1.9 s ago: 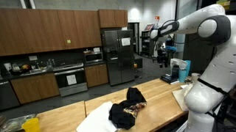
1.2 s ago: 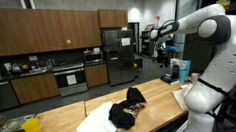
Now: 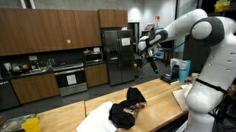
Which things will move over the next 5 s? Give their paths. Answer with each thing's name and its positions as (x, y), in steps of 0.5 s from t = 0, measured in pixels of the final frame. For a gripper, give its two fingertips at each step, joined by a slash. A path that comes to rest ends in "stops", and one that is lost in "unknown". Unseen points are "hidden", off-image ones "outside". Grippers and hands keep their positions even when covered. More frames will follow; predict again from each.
gripper: (155, 72)/(157, 74) (153, 72)/(156, 74) (146, 73)/(152, 75) (132, 76)/(138, 79) (127, 84)/(133, 88) (122, 90)/(129, 93) (125, 98)/(134, 98) (128, 97)/(136, 95) (128, 95)/(135, 95) (126, 94)/(133, 95) (123, 98)/(131, 97)

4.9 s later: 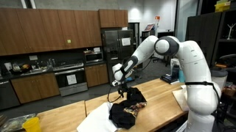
black printed shirt: (128, 109) (128, 109) (127, 109) (127, 109) (127, 108) (131, 105) (134, 103) (137, 100) (150, 91) (165, 88) (169, 92)
gripper: (124, 98)/(131, 97) (124, 100)/(131, 100) (122, 107)/(128, 108) (122, 107)/(124, 107) (127, 101)/(127, 101) (140, 90)/(140, 90) (147, 88)/(148, 88) (147, 83)/(147, 84) (157, 67)/(157, 67) (174, 62)/(174, 62) (165, 81)/(165, 81)

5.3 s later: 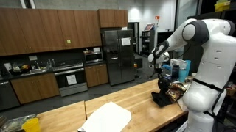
gripper: (161, 85)/(161, 85) (163, 81)/(164, 83) (161, 65)/(163, 69) (144, 67)/(144, 72) (123, 79)/(124, 83) (114, 82)/(117, 86) (109, 86)/(113, 89) (110, 86)/(114, 89) (110, 86)/(114, 89) (107, 90)/(113, 92) (106, 100)/(112, 101)

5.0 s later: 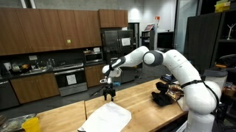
gripper: (106, 100)/(112, 101) (104, 104)/(111, 103) (104, 103)/(111, 102) (105, 103)/(112, 101) (102, 103)/(109, 102) (98, 106)/(107, 105) (100, 108)/(109, 106) (98, 106)/(106, 105) (100, 106)/(107, 106) (103, 105)/(105, 105) (105, 98)/(105, 98)

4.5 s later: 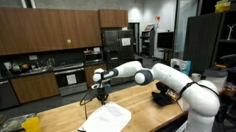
white cloth: (106, 119) (106, 119) (106, 119) (106, 119) (106, 119) (106, 119) (106, 119) (106, 119) (106, 118) (106, 110) (111, 95)
gripper: (103, 105)/(105, 104) (105, 98)/(105, 98) (105, 97)/(108, 97) (101, 102)/(108, 102) (103, 106)/(112, 103) (103, 106)/(112, 104) (102, 106)/(110, 105) (104, 107)/(108, 106) (106, 104)/(106, 104) (106, 94)/(106, 94) (112, 78)/(112, 78)

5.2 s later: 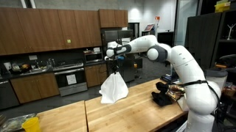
white cloth: (114, 89) (120, 87) (126, 85) (135, 82) (150, 79) (156, 80) (154, 88) (153, 90) stops
gripper: (115, 74)/(115, 74) (122, 69)/(122, 69) (122, 70)/(123, 70) (136, 67)/(136, 67) (151, 61)/(152, 62) (162, 64)/(162, 64) (156, 78)/(156, 78) (151, 82)/(151, 83) (150, 74)/(151, 77) (158, 65)/(156, 68) (167, 80)/(163, 83)

